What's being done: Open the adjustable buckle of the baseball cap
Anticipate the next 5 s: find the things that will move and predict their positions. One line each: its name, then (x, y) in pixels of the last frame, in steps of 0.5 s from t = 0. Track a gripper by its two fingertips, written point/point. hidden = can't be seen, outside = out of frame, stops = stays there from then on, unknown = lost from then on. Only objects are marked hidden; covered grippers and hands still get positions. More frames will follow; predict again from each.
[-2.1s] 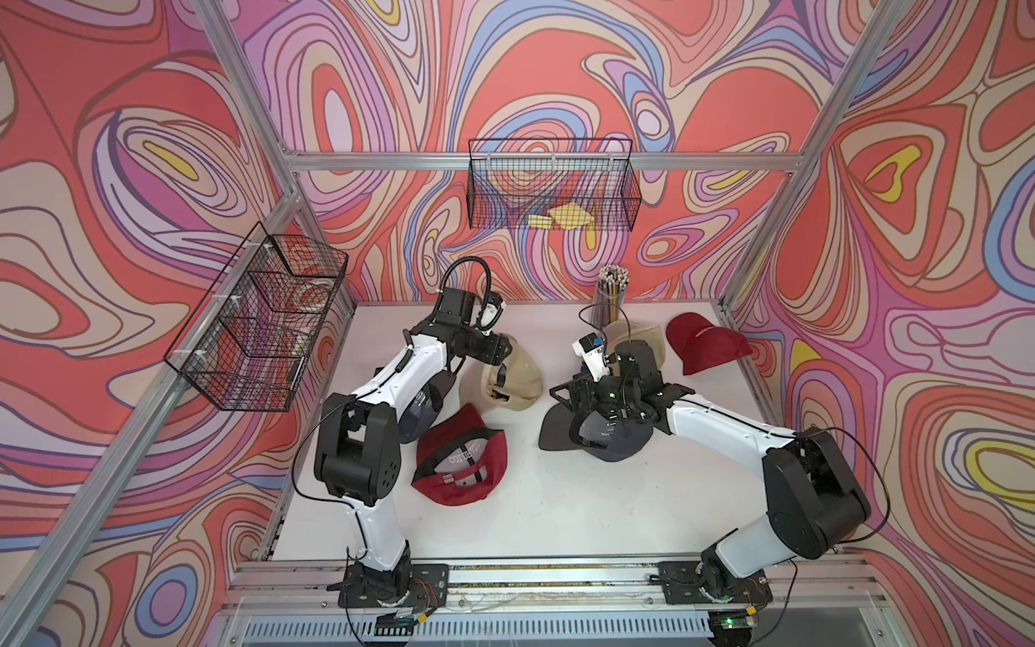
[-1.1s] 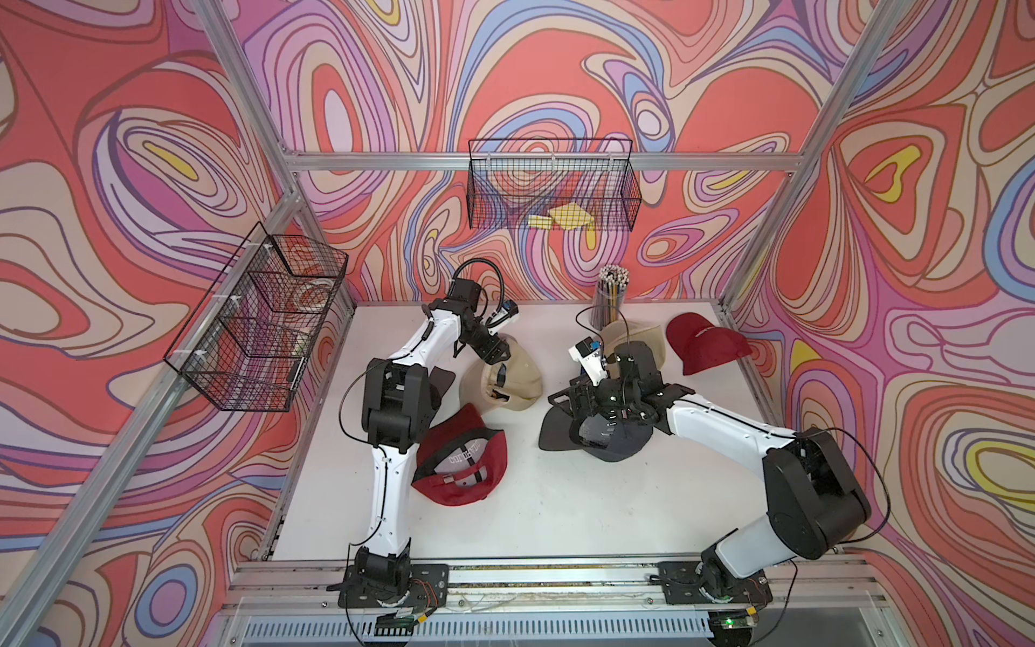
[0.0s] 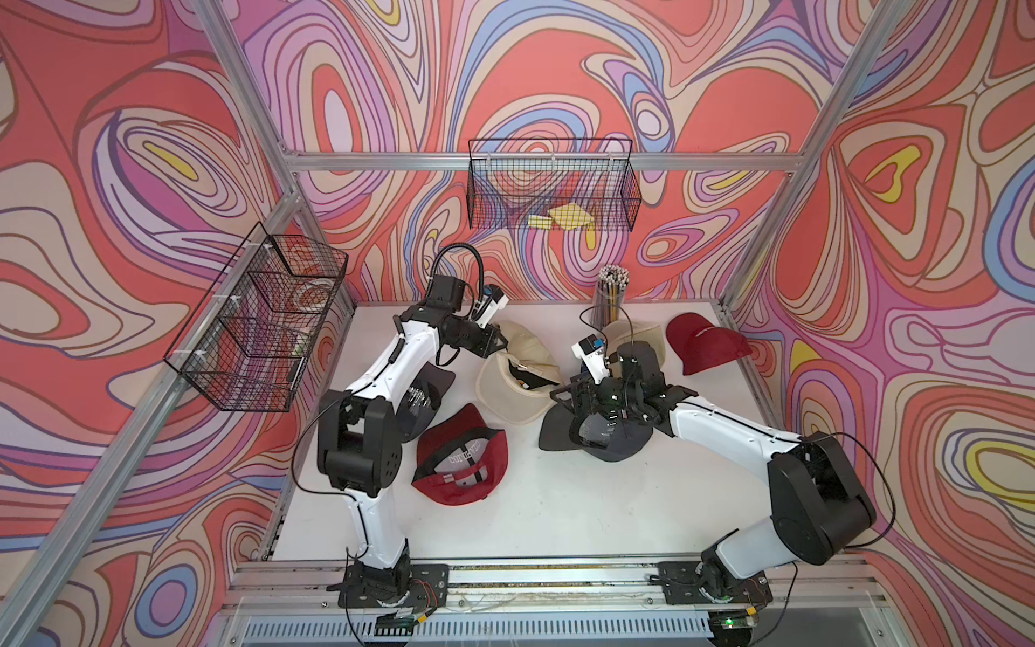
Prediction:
beige baseball cap: (519, 372) (523, 367) (528, 366) (534, 365) (539, 360) (539, 348) (544, 347) (553, 349) (566, 355) (548, 372) (544, 393)
robot's left gripper: (506, 343)/(507, 344) (498, 338)/(500, 339) (500, 335)/(501, 335) (510, 341)/(511, 341) (511, 340)/(514, 340) (499, 332)/(519, 340) (494, 335)/(517, 345) (493, 339)/(517, 350) (510, 339)/(529, 354) (525, 346)/(539, 366) (531, 351)/(540, 377)
robot's right gripper: (552, 395)/(571, 381) (554, 382)/(573, 373) (549, 357)/(560, 366) (548, 347)/(556, 356) (554, 343)/(554, 343) (551, 332)/(551, 332) (561, 331)/(561, 331) (566, 332)/(566, 332) (563, 333)/(563, 333) (560, 364)/(561, 363) (559, 380)/(559, 380)

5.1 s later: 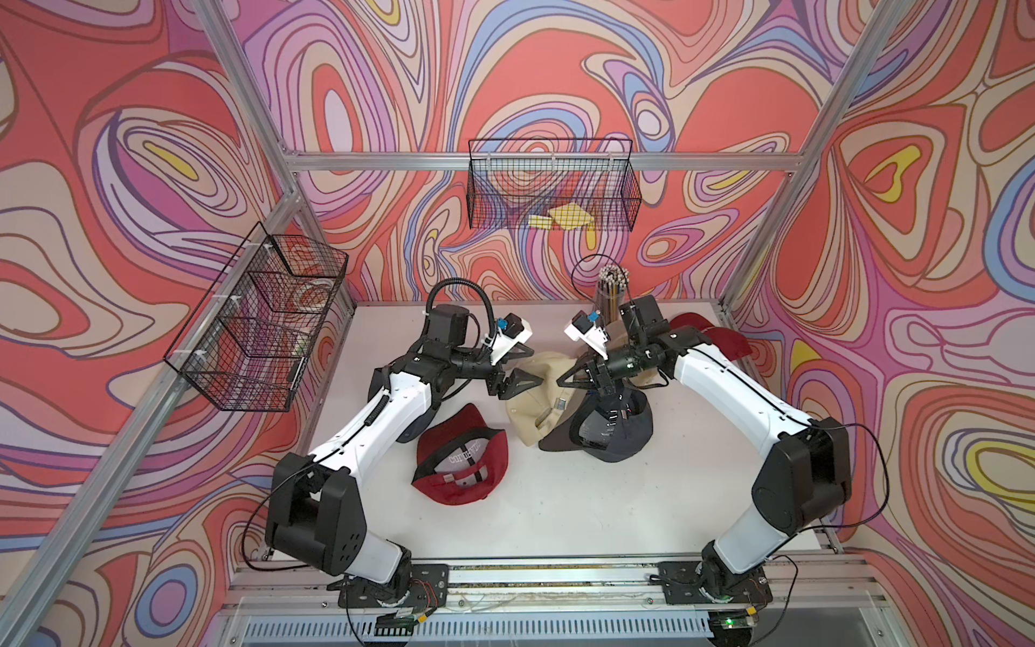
robot's left gripper: (533, 354)/(541, 380) (543, 365)/(550, 391) (548, 376)/(551, 388) (548, 381)/(548, 381) (549, 368)/(549, 369) (543, 359)/(543, 359) stops
robot's right gripper: (559, 383)/(559, 382) (555, 388)/(555, 387) (551, 381)/(551, 381) (549, 379)/(550, 372) (554, 351)/(576, 337) (560, 354)/(574, 351) (553, 357)/(561, 354) (548, 359)/(553, 358) (546, 362)/(549, 361) (545, 361)/(545, 361) (537, 374)/(537, 374)

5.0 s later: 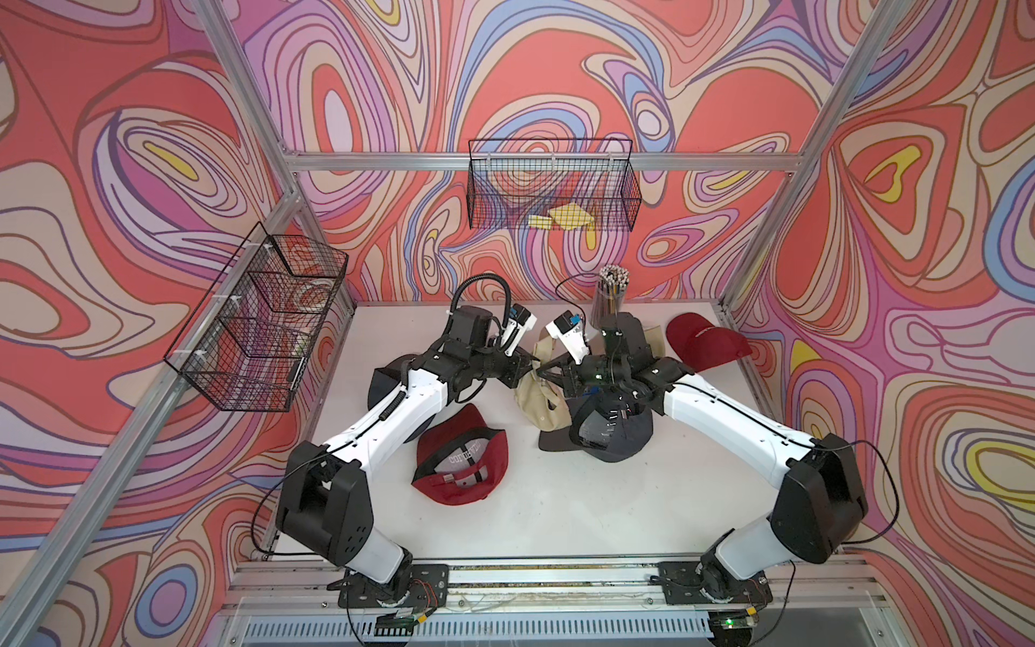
robot's left gripper: (537, 360)/(537, 360) (536, 369)/(536, 369) (533, 368)/(534, 368) (530, 362)/(530, 362) (537, 360)/(537, 360) (541, 364)/(541, 364) (540, 363)/(541, 364) (519, 349)/(532, 356) (513, 353)/(526, 368) (515, 355)/(527, 377) (523, 356)/(531, 378)
robot's right gripper: (537, 372)/(537, 372) (537, 385)/(537, 385) (537, 394)/(537, 393) (540, 387)/(564, 365) (549, 389)/(559, 378) (548, 391)/(555, 383) (549, 389)/(549, 389) (544, 373)/(544, 373) stops

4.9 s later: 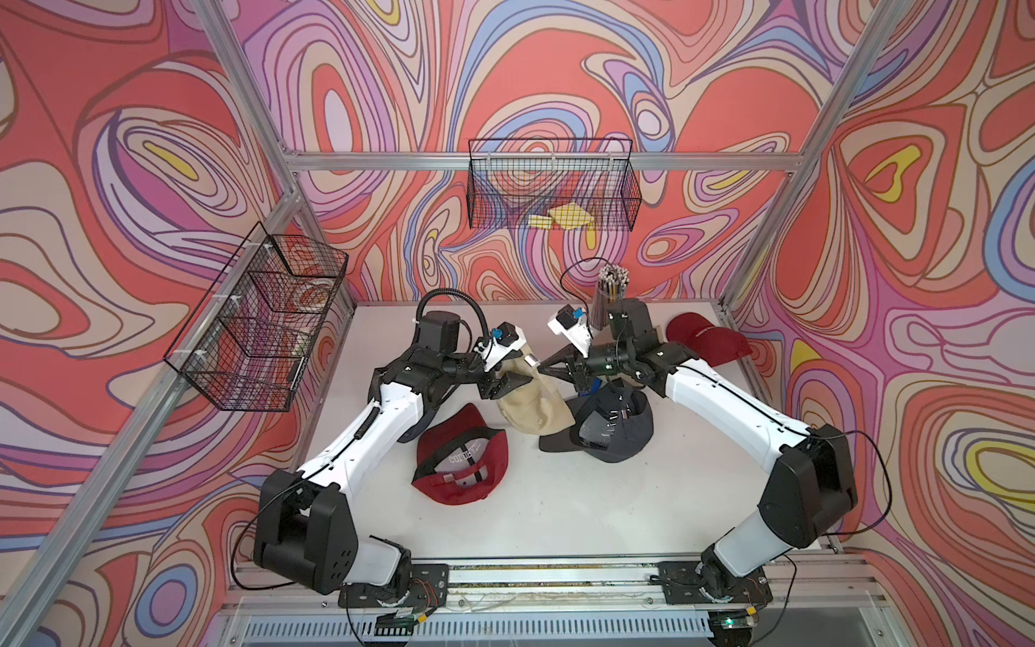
beige baseball cap: (534, 398) (533, 401) (529, 401) (530, 396) (527, 394) (522, 390) (510, 376) (493, 349) (454, 321) (436, 347) (437, 346)
robot's left gripper: (523, 355)/(531, 378) (525, 358)/(532, 379) (532, 372)/(532, 373) (531, 365)/(532, 366) (526, 357)/(527, 358) (515, 351)/(516, 351) (508, 341)/(508, 341) (487, 309)/(487, 310) (440, 272)/(441, 273) (413, 302)/(436, 304) (431, 328)/(453, 327)
robot's right gripper: (540, 369)/(540, 369) (538, 372)/(538, 372) (536, 375)/(536, 375) (537, 368)/(537, 368) (538, 372)/(538, 372) (541, 379)/(541, 379) (542, 386)/(559, 366) (551, 382)/(572, 367) (549, 388)/(566, 374) (549, 389)/(565, 375) (545, 390)/(562, 383)

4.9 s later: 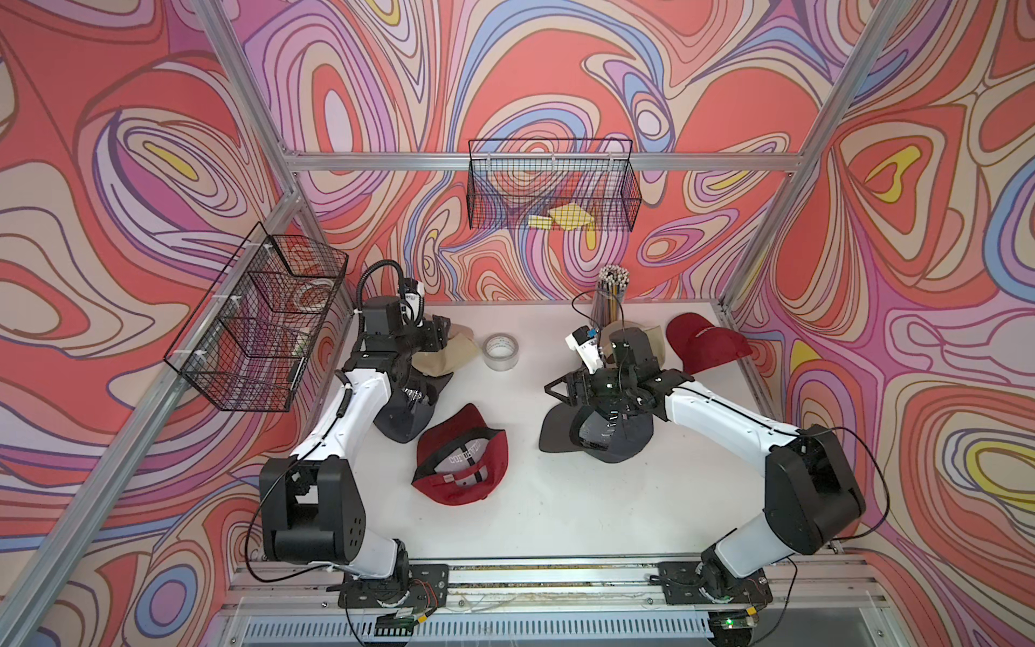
red baseball cap with black sweatband: (461, 458) (461, 458) (463, 456) (485, 443) (515, 395) (519, 368) (530, 346) (541, 332) (542, 337) stops
robot's left gripper: (424, 320)/(447, 320) (437, 350)/(459, 349) (449, 363)/(470, 365) (463, 367)/(484, 371) (490, 352)/(506, 363) (492, 364)/(510, 372) (488, 373)/(509, 379) (496, 372)/(516, 375) (508, 362)/(523, 364) (498, 360)/(512, 356) (509, 357)/(509, 356)
robot's right gripper: (547, 389)/(564, 379) (506, 421)/(523, 418) (491, 445)/(503, 444) (507, 431)/(507, 431) (538, 387)/(538, 387) (544, 361)/(544, 361) (556, 340)/(557, 340) (570, 326)/(571, 326) (565, 330)/(566, 330) (561, 335)/(561, 335) (561, 338)/(561, 338)

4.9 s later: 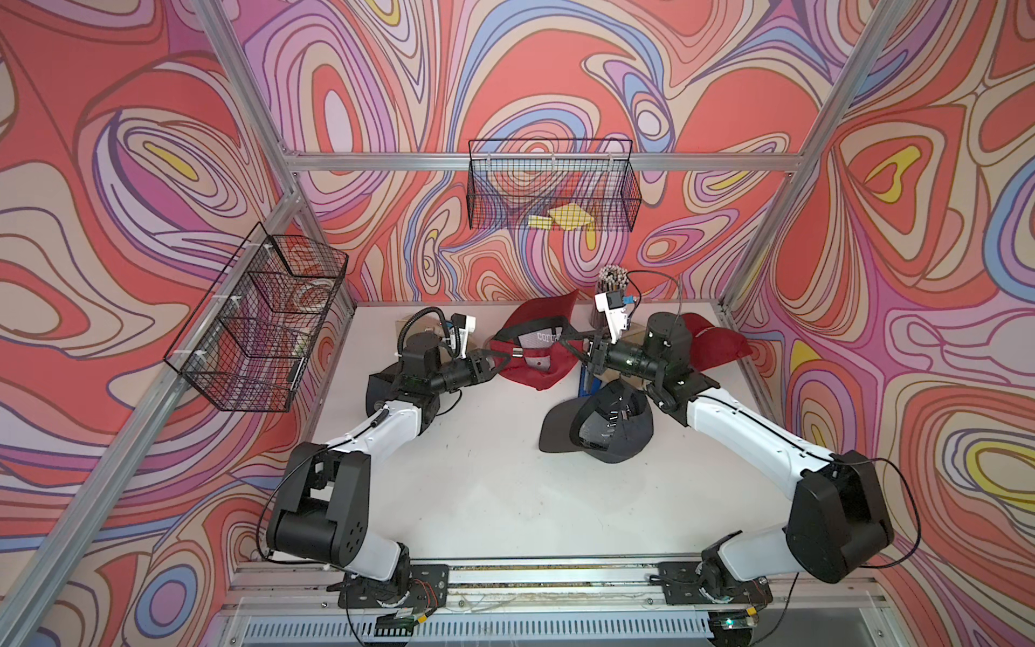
red baseball cap with black sweatband: (535, 341) (535, 333) (516, 359) (538, 386) (555, 405) (559, 405) (556, 403) (543, 403) stops
robot's left gripper: (508, 357)/(509, 357) (510, 324)/(510, 325) (507, 343)/(508, 343) (529, 367)/(530, 368) (544, 380)/(544, 381) (546, 378)/(546, 379) (547, 375)/(548, 376) stops
robot's right gripper: (561, 338)/(561, 338) (559, 336)/(577, 333) (568, 348)/(587, 346) (556, 355)/(564, 345) (552, 367)/(556, 357) (551, 369)/(553, 361) (551, 367)/(551, 367) (552, 365)/(552, 365) (552, 362)/(552, 362) (551, 362)/(553, 357) (560, 356)/(564, 348)

